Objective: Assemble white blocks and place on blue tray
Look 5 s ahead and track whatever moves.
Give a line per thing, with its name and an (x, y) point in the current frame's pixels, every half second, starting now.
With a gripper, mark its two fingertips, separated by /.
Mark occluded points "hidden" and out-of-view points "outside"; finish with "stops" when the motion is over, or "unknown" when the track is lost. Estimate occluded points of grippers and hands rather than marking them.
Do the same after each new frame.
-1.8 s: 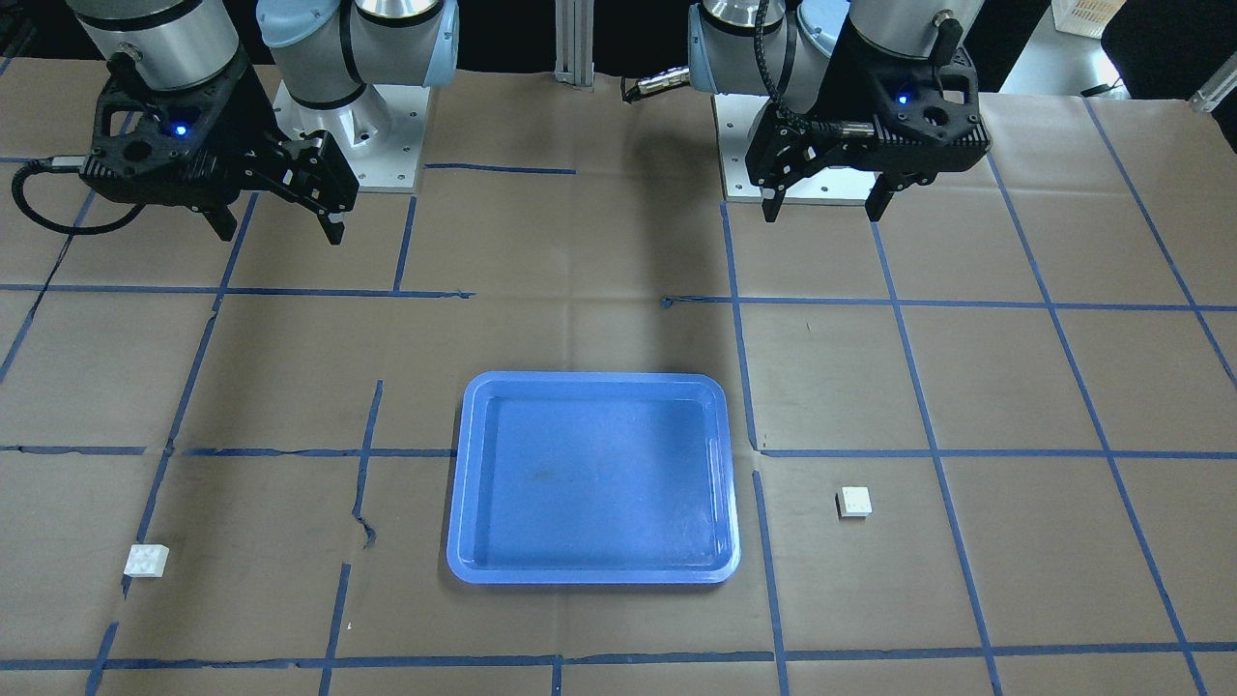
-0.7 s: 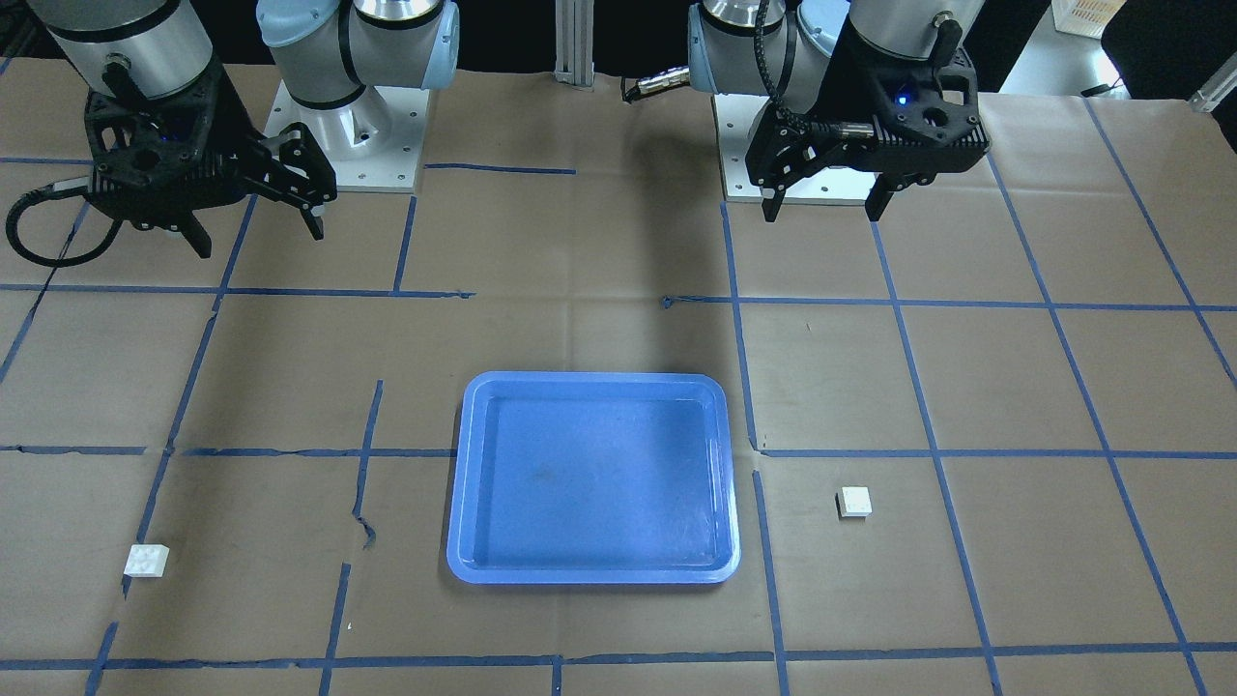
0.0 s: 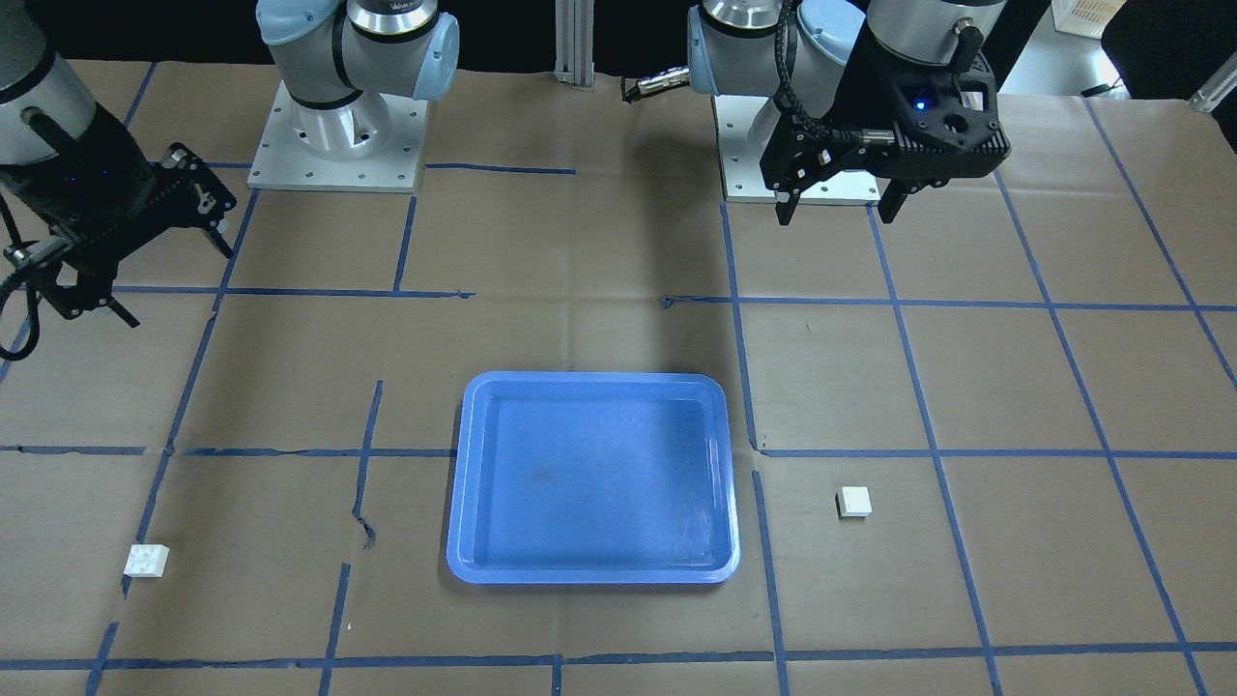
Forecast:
small white block: (147, 561) (147, 561) (147, 561) (147, 561) (147, 561) (147, 561) (147, 561) (147, 559) (148, 557) (132, 554) (106, 551)
small white block: (854, 501) (854, 501) (854, 501) (854, 501) (854, 501) (845, 499) (817, 495) hidden hidden hidden (582, 460)
robot's left gripper: (880, 223)/(787, 224) (936, 329)/(850, 329) (919, 443)/(843, 442) (889, 485)/(820, 481) (880, 494)/(817, 490) (868, 498)/(842, 497) (855, 490)/(828, 490) (735, 469)/(707, 469) (650, 450)/(623, 446) (633, 448)/(612, 430) (596, 466)/(587, 442)
robot's right gripper: (223, 257)/(136, 318) (74, 311)/(21, 398) (15, 371)/outside (32, 424)/outside (79, 491)/(40, 578) (130, 521)/(98, 603) (154, 518)/(129, 596) (162, 519)/(144, 583) (160, 532)/(147, 576) (151, 542)/(141, 574) (117, 538)/(106, 569)

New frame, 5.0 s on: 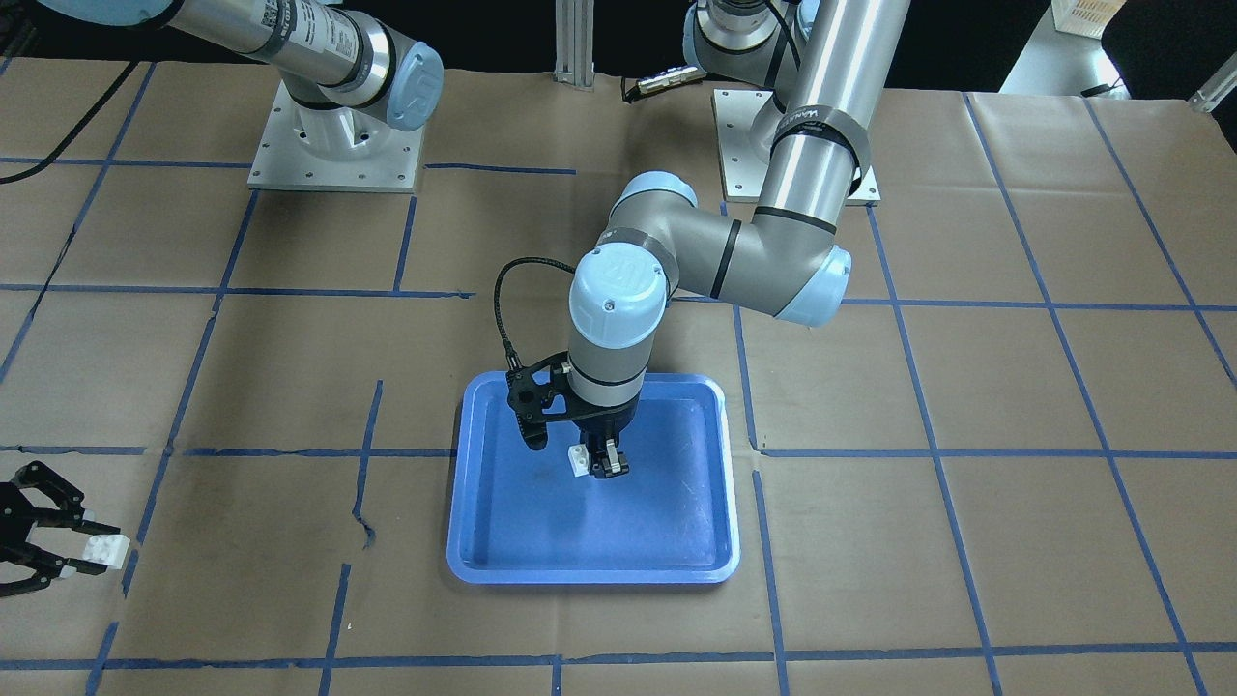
small white block: (106, 551) (138, 507) (169, 463) (188, 451) (201, 455) (274, 461) (377, 467) (463, 470) (514, 464) (564, 458) (567, 454)
robot's left gripper: (596, 466)/(587, 442) (592, 468)/(588, 444) (596, 463)/(593, 439) (603, 466)/(598, 436) (612, 467)/(600, 404) (701, 369)/(671, 300) (780, 271)/(724, 206) (790, 232)/(714, 182) (804, 211)/(713, 186) stops
robot's right gripper: (117, 538)/(106, 569) (122, 492)/(110, 524) (179, 437)/(169, 466) (194, 435)/(185, 465) (209, 442)/(198, 472) (260, 439)/(252, 469) (368, 449)/(364, 479) (484, 465)/(481, 494) (549, 458)/(546, 484) (571, 447)/(569, 471) (572, 439)/(570, 464)

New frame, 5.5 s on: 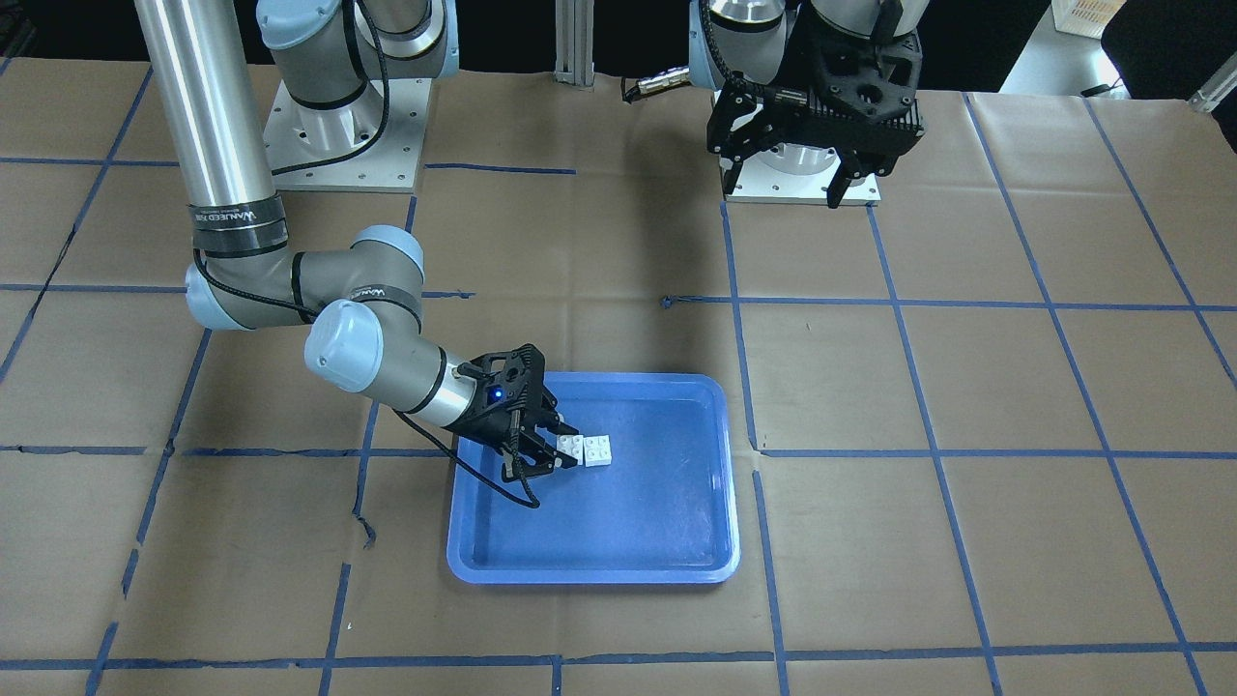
robot's right gripper: (574, 437)/(573, 461) (582, 435)/(581, 460) (583, 436)/(582, 460) (583, 437)/(582, 461) (583, 438)/(582, 462) (583, 437)/(583, 461) (584, 436)/(583, 462) (584, 436)/(583, 465) (569, 432)/(555, 500) (507, 422)/(474, 492) (399, 391)/(333, 447)

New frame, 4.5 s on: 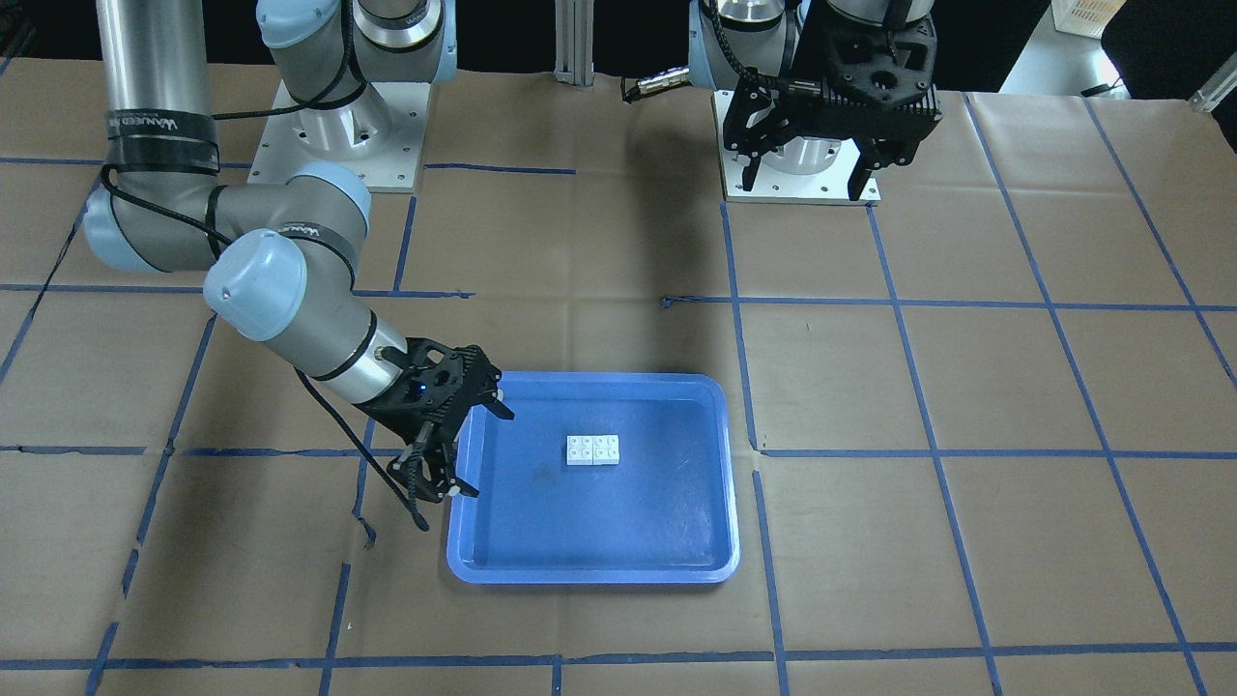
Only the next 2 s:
robot's right gripper: (507, 422)/(474, 492) (399, 391)/(333, 447) (334, 348)/(245, 368) (331, 282)/(234, 281) (330, 250)/(231, 245)

